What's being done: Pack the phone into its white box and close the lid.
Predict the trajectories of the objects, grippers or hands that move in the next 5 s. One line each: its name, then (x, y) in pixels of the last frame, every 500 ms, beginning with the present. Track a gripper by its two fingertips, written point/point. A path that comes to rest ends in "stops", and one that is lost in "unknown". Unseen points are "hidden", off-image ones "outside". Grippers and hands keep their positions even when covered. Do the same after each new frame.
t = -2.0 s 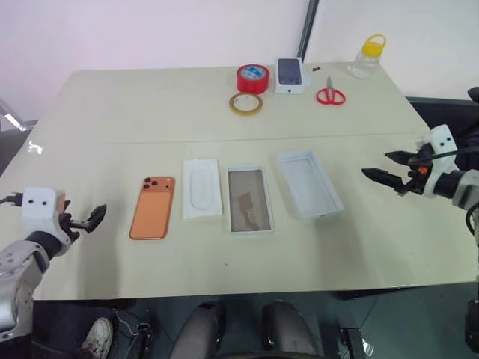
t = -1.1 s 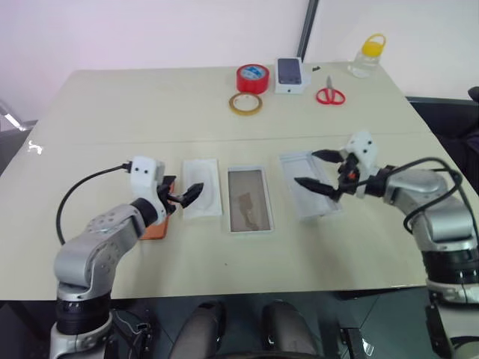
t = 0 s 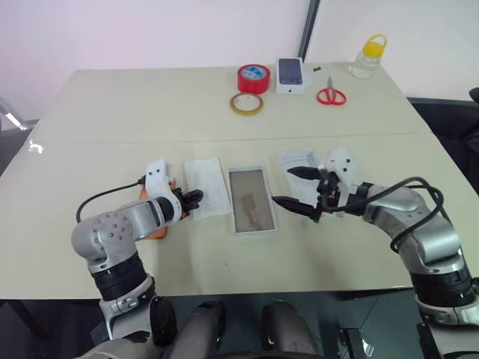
white paper insert tray: (207, 188) (201, 185) (194, 173) (197, 171) (203, 170) (210, 172) (218, 183) stops
white box base: (251, 200) (251, 200) (251, 200) (242, 195) (231, 190) (222, 185) (222, 185) (222, 185) (219, 186) stops
left gripper: (203, 193)/(198, 203) (194, 195)/(195, 198) (183, 178)/(184, 182) (186, 176)/(187, 181) (191, 175)/(191, 182) (198, 176)/(198, 185) (207, 179)/(201, 190) (215, 166)/(199, 179) (174, 193)/(147, 180) (177, 218)/(153, 198) (164, 201)/(138, 190)
right gripper: (272, 197)/(287, 171) (255, 250)/(260, 213) (250, 245)/(251, 218) (252, 232)/(254, 211) (253, 217)/(257, 194) (254, 203)/(260, 179) (254, 199)/(260, 175) (249, 189)/(254, 168) (222, 178)/(223, 172) (204, 182)/(203, 177) (197, 182)/(197, 178)

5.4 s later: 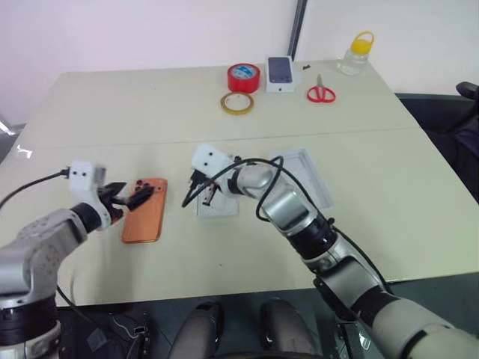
orange phone: (146, 210) (146, 210) (159, 208) (167, 205) (166, 204) (169, 204) (184, 194) (215, 171) (228, 176) (230, 182) (230, 182)
white paper insert tray: (216, 185) (218, 185) (222, 185) (222, 185) (222, 184) (223, 184) (225, 184) (229, 183) (230, 183) hidden hidden
white box base: (217, 187) (219, 186) (222, 186) (222, 185) (222, 185) (223, 185) (225, 185) (230, 185) stops
left gripper: (154, 188)/(127, 183) (150, 201)/(125, 206) (166, 207)/(143, 217) (175, 208)/(154, 222) (173, 205)/(159, 217) (172, 203)/(165, 211) (184, 194)/(179, 200) (215, 171)/(209, 178) (227, 169)/(219, 180) (228, 169)/(213, 184) (194, 175)/(187, 182)
right gripper: (192, 182)/(192, 178) (170, 206)/(170, 202) (173, 214)/(173, 211) (179, 213)/(179, 209) (179, 211)/(179, 208) (182, 205)/(182, 202) (201, 192)/(201, 190) (241, 174)/(241, 172) (251, 169)/(252, 166) (253, 168)/(254, 166) (258, 173)/(259, 171)

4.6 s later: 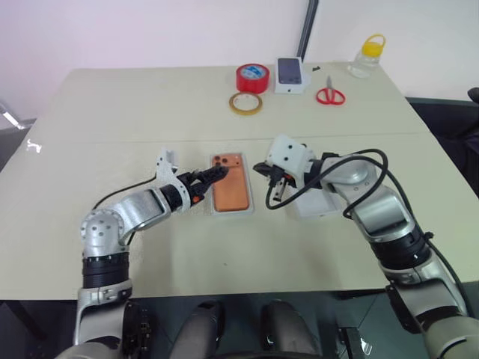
orange phone: (230, 182) (230, 182) (230, 182) (266, 202) (279, 212) (281, 214) (281, 214) (281, 214) (281, 214) (281, 214) (275, 214)
white box base: (231, 185) (231, 185) (231, 185) (266, 203) (280, 213) (282, 215) (282, 215) (282, 215) (282, 215) (282, 215) (275, 215)
white box lid with orange phone picture: (309, 185) (309, 185) (309, 185) (313, 185) (319, 183) (320, 184) (319, 184) (319, 185) (317, 182) (254, 138) (237, 201)
left gripper: (228, 169)/(211, 185) (185, 177)/(181, 181) (210, 181)/(208, 183) (244, 201)/(242, 203) (256, 209)/(254, 211) (257, 214)/(256, 216) (246, 217)/(245, 219) (235, 220)/(234, 222) (229, 224)/(228, 226) (192, 185)/(192, 188) (204, 180)/(202, 182)
right gripper: (253, 168)/(254, 166) (260, 174)/(260, 172) (242, 176)/(242, 173) (276, 194)/(276, 191) (290, 203)/(290, 200) (304, 200)/(305, 197) (301, 200)/(307, 197) (299, 200)/(309, 197) (305, 194)/(308, 199) (249, 149)/(253, 151) (223, 197)/(232, 201)

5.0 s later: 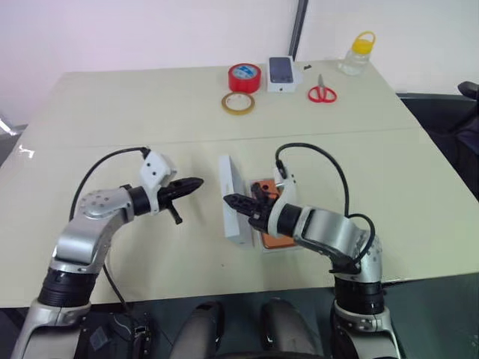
white box lid with orange phone picture: (237, 201) (259, 207) (263, 207) (267, 208) (275, 209) (280, 212) (284, 215) stops
left gripper: (204, 180)/(202, 182) (250, 191)/(249, 193) (257, 197)/(256, 199) (251, 201)/(250, 203) (251, 206)/(250, 208) (255, 210)/(253, 212) (255, 212)/(254, 215) (252, 185)/(251, 187) (260, 179)/(259, 181) (259, 187)/(257, 189) (259, 214)/(257, 217)
right gripper: (223, 197)/(232, 201) (275, 175)/(281, 179) (293, 179)/(296, 180) (293, 191)/(295, 190) (298, 201)/(299, 198) (301, 204)/(302, 201) (304, 206)/(305, 203) (315, 201)/(316, 199) (306, 224)/(307, 222) stops

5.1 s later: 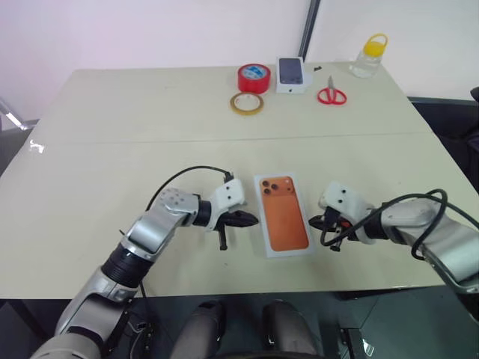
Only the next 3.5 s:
left gripper: (259, 220)/(257, 222) (261, 218)/(259, 220) (261, 215)/(260, 217) (257, 208)/(256, 210) (251, 199)/(250, 201) (255, 182)/(253, 185) (255, 177)/(254, 179) (241, 159)/(239, 162)
right gripper: (308, 223)/(309, 221) (309, 222)/(310, 220) (310, 221)/(311, 218) (309, 219)/(310, 217) (309, 217)/(309, 215) (306, 215)/(307, 213) (300, 214)/(300, 212) (304, 180)/(305, 178)

